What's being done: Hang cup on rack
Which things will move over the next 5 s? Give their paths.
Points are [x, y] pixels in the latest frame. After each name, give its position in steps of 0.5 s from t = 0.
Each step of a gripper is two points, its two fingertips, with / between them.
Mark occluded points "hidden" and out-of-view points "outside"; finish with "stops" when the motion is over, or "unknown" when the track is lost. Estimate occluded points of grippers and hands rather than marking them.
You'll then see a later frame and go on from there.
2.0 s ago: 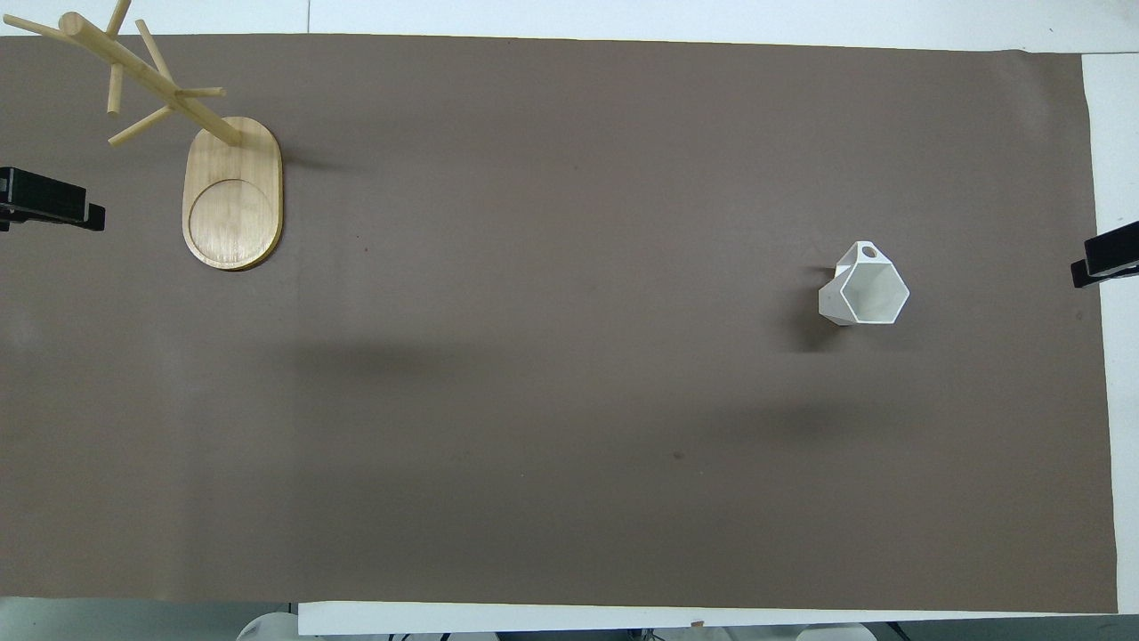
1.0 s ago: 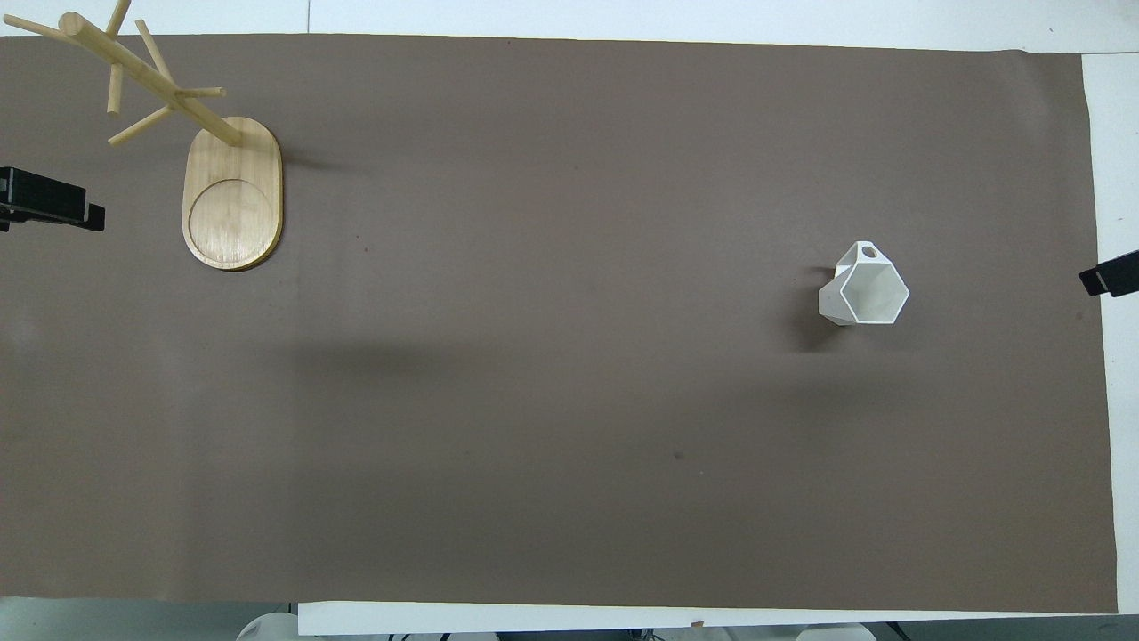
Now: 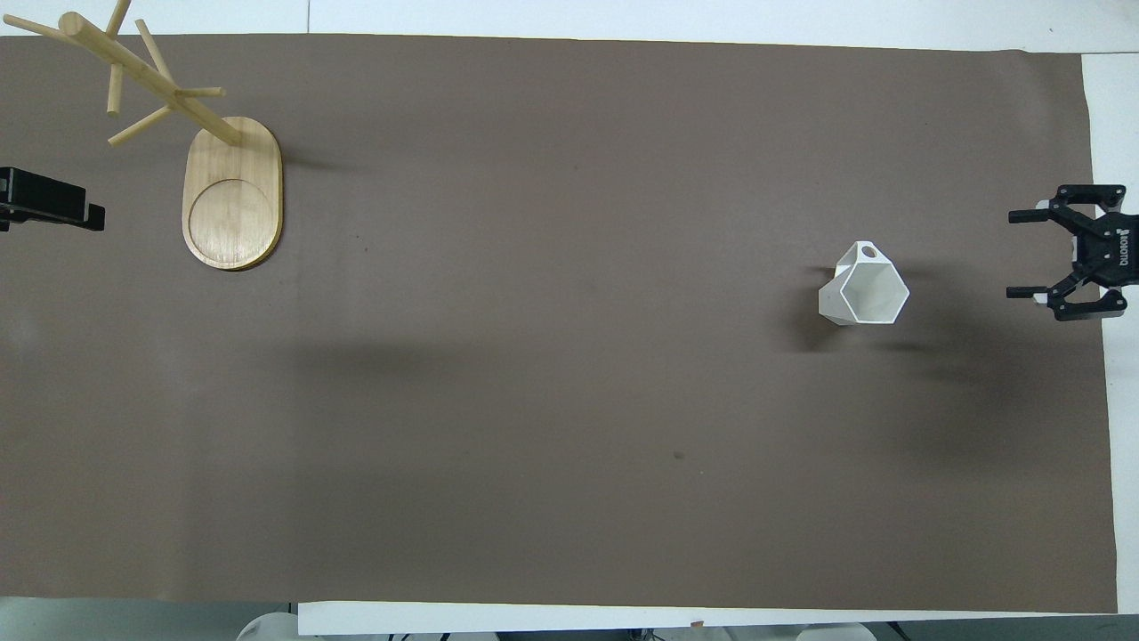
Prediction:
white faceted cup: [865, 285] [865, 285] [865, 285] [865, 285] [865, 285] [865, 285] [857, 280] [823, 249] [752, 222] [522, 219] [479, 227]
robot's left gripper: [91, 217]/[2, 219] [91, 217]/[2, 219] [91, 217]/[2, 219] [91, 217]/[2, 219] [91, 218]/[3, 219] [94, 219]/[5, 220] [94, 220]/[5, 221] [105, 222]/[16, 221] [109, 213]/[19, 213] [228, 210]/[131, 208] [360, 254]/[266, 257]
robot's right gripper: [1008, 220]/[1006, 289] [944, 262]/[944, 326] [898, 273]/[902, 336] [878, 270]/[883, 333] [860, 268]/[867, 331] [843, 273]/[851, 336] [829, 275]/[839, 337] [813, 264]/[820, 315] [632, 197]/[633, 253] [502, 213]/[492, 267] [474, 221]/[462, 275]

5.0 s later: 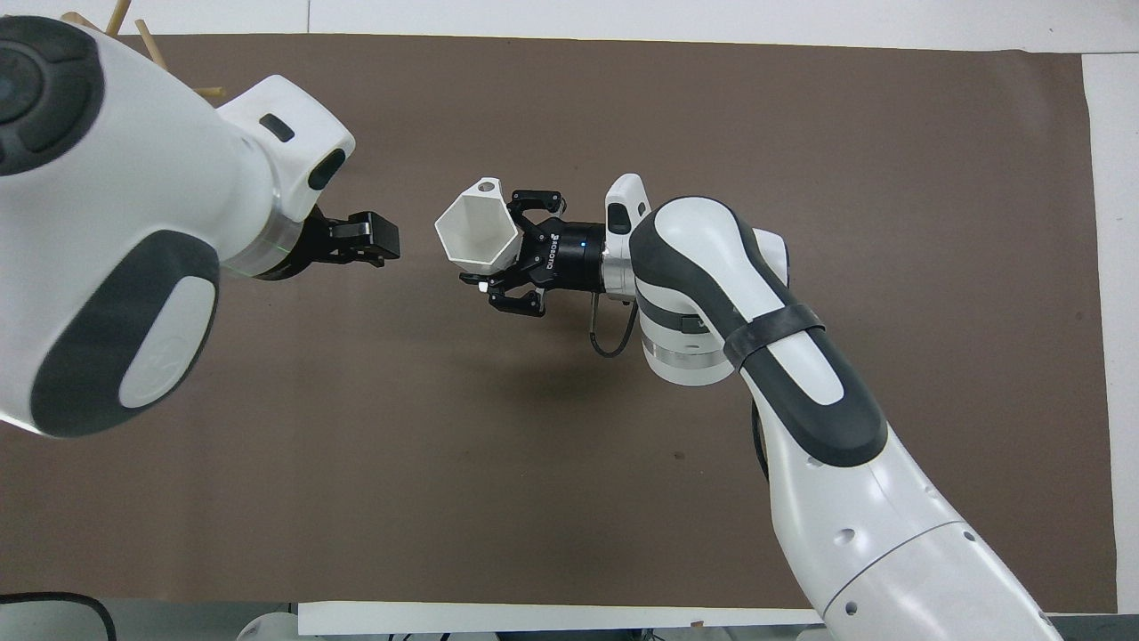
white faceted cup: [477, 228] [479, 228] [479, 228] [478, 227] [476, 218] [457, 170] [401, 103] [346, 106] [310, 114] [269, 119] [246, 122]
robot's left gripper: [367, 254]/[274, 260] [457, 249]/[377, 268] [459, 233]/[389, 254] [454, 247]/[421, 258] [446, 241]/[443, 243] [431, 195]/[428, 197] [361, 118]/[359, 120] [317, 133]/[316, 135] [300, 151]/[299, 154] [248, 150]/[247, 152] [236, 153]/[236, 155]
robot's right gripper: [474, 220]/[461, 275] [472, 221]/[459, 275] [471, 222]/[458, 276] [471, 222]/[458, 276] [474, 214]/[460, 269] [535, 179]/[513, 247] [767, 179]/[750, 248] [969, 153]/[947, 224] outside/[1096, 215] outside/[1111, 260] outside/[1093, 293]

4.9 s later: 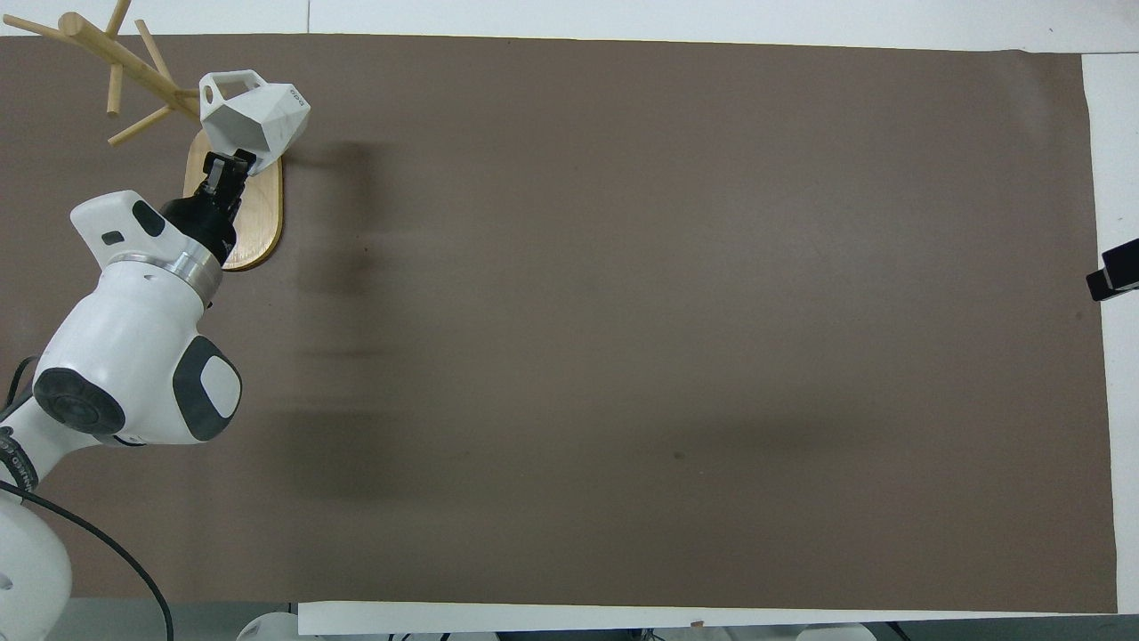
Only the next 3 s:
white faceted cup: [253, 121] [225, 125] stops
robot's left gripper: [246, 154]/[245, 156] [215, 157]/[215, 160] [212, 158]/[207, 187] [208, 204]/[194, 260] [135, 210]/[88, 273] [108, 244]/[16, 271] [73, 254]/outside
robot's right gripper: outside/[1102, 284] outside/[1089, 302] outside/[1082, 302] outside/[1083, 300] outside/[1085, 289] stops

